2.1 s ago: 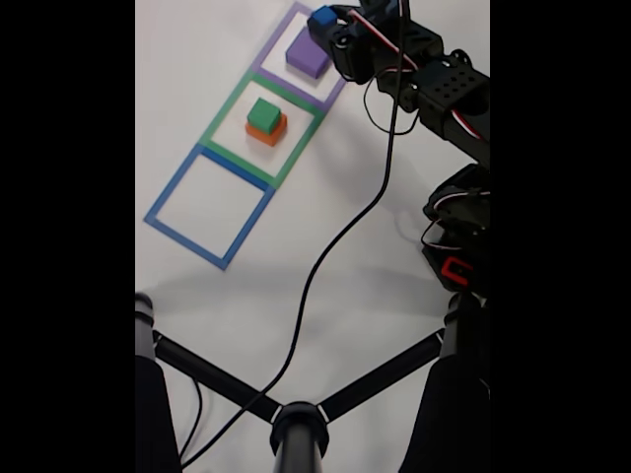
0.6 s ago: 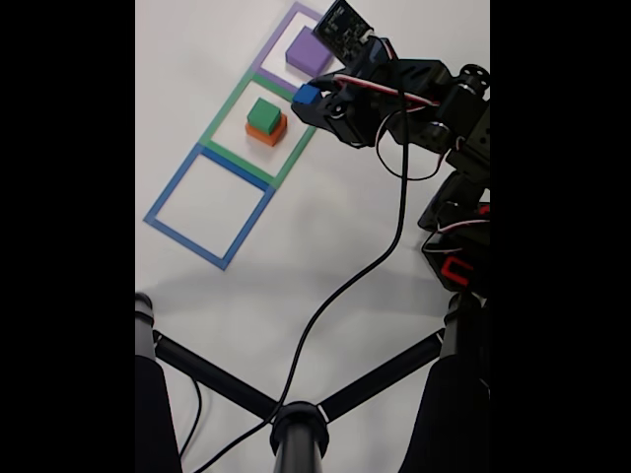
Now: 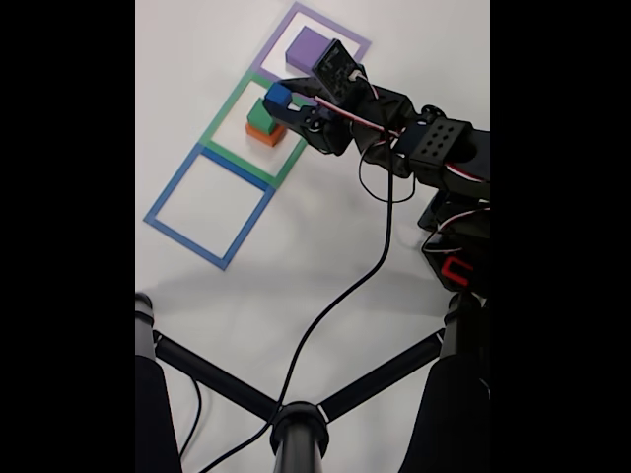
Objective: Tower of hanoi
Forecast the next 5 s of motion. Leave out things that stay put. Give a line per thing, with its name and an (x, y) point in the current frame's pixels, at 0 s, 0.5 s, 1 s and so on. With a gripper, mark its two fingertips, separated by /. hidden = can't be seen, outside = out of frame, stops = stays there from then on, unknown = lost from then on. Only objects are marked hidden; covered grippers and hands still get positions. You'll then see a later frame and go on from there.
small blue cube: (278, 98) (270, 102) (266, 102) stops
black robot gripper: (265, 102)/(280, 83) (257, 107)/(272, 87) (253, 107)/(268, 88) (251, 107)/(265, 88) (250, 110)/(264, 88) (246, 115)/(265, 90) (237, 120)/(261, 86) (258, 84)/(272, 64) (294, 49)/(309, 37) (335, 22)/(359, 11) (344, 24)/(378, 8)

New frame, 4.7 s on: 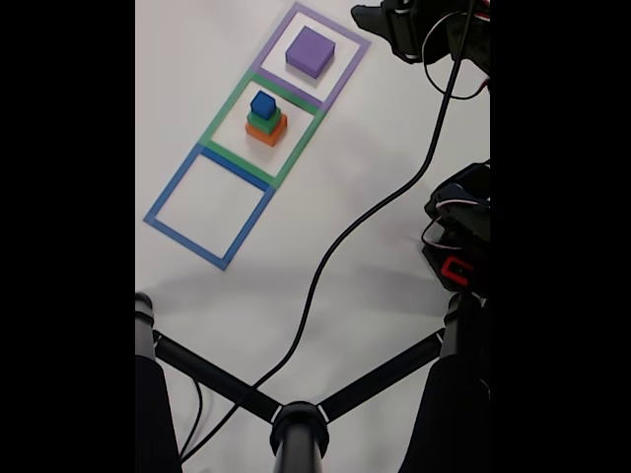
black robot gripper: (352, 11)/(380, 0) (339, 32)/(376, 13) (326, 54)/(373, 26) (313, 75)/(370, 39) (306, 75)/(362, 39) (298, 73)/(354, 36) (290, 71)/(344, 32) (285, 69)/(338, 31) (283, 70)/(333, 33) (283, 69)/(331, 34) (286, 63)/(329, 34)

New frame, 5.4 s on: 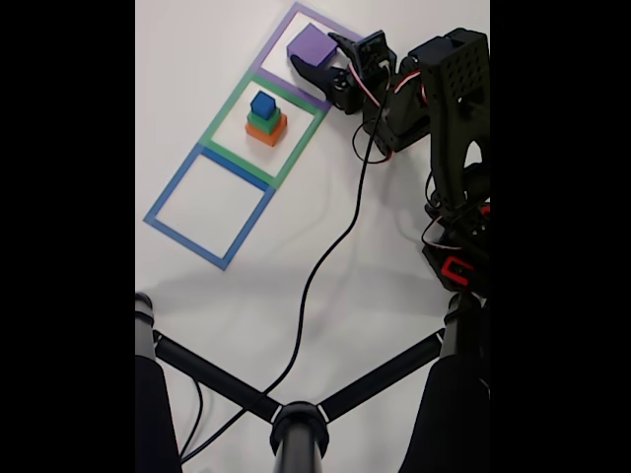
large purple block: (313, 49) (308, 40) (304, 31) (300, 4) hidden (314, 2) (292, 61) (279, 130) (230, 164) (213, 179) (209, 193)
black robot gripper: (291, 57)/(329, 34) (288, 49)/(326, 26) (284, 42)/(323, 17) (279, 17)/(318, 0) (299, 0)/(340, 0) (294, 17)/(331, 0) (273, 86)/(308, 24) (266, 158)/(286, 96) (217, 187)/(232, 135) (204, 201)/(216, 152) (201, 215)/(212, 169)

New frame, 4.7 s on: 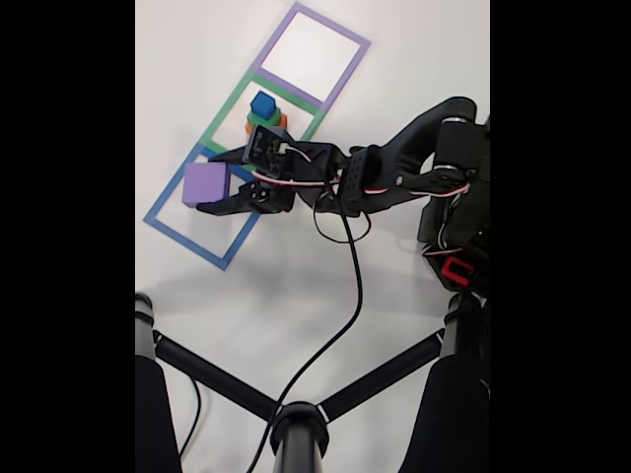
large purple block: (206, 185) (208, 195) (207, 198) stops
black robot gripper: (198, 207)/(209, 160) (200, 216)/(211, 170) (199, 220)/(209, 175) (201, 222)/(210, 176) (200, 223)/(209, 177) (196, 231)/(204, 173) (227, 187)/(235, 139) (267, 130)/(275, 97) (307, 73)/(315, 55) (297, 82)/(314, 56) (274, 109)/(303, 68)

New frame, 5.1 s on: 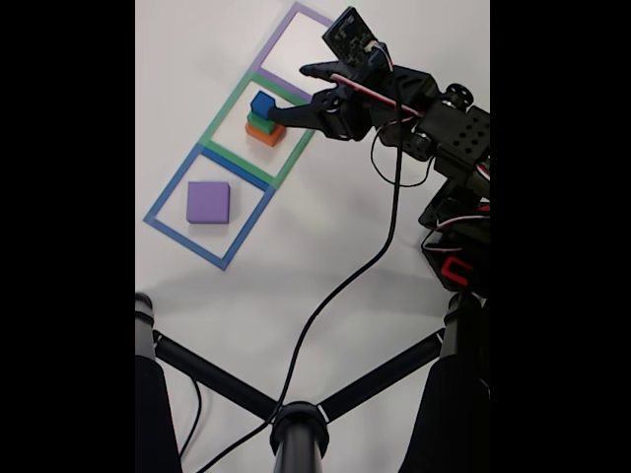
small blue cube: (263, 105) (263, 105) (263, 105) (263, 105) (263, 105) (264, 105) (260, 96) (249, 78) (262, 62) (326, 102) (317, 128)
black robot gripper: (269, 114)/(301, 70) (255, 122)/(287, 77) (245, 129)/(277, 83) (242, 133)/(272, 86) (240, 128)/(267, 87) (245, 117)/(265, 89) (247, 102)/(261, 81) (236, 85)/(251, 63) (249, 74)/(266, 49) (311, 119)/(323, 86) (302, 146)/(313, 111)

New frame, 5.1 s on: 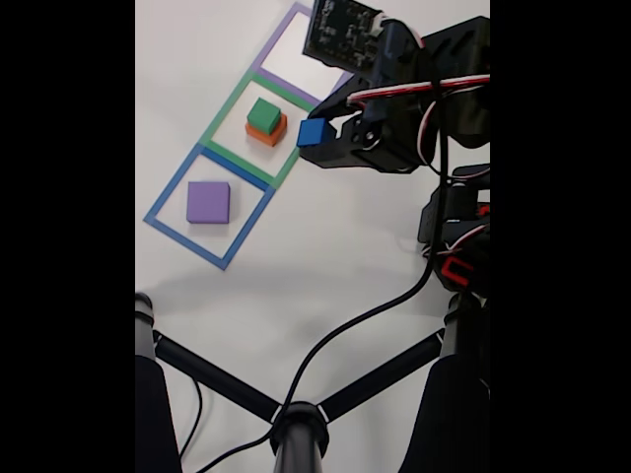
small blue cube: (315, 133) (241, 165) (210, 186) (209, 192) (208, 197) stops
black robot gripper: (301, 152)/(311, 116) (230, 178)/(238, 150) (199, 198)/(205, 172) (199, 203)/(204, 178) (198, 208)/(204, 184) (197, 205)/(202, 181) (195, 190)/(198, 167) (192, 174)/(194, 152) (277, 124)/(283, 107) (333, 92)/(340, 78) (326, 97)/(343, 73)

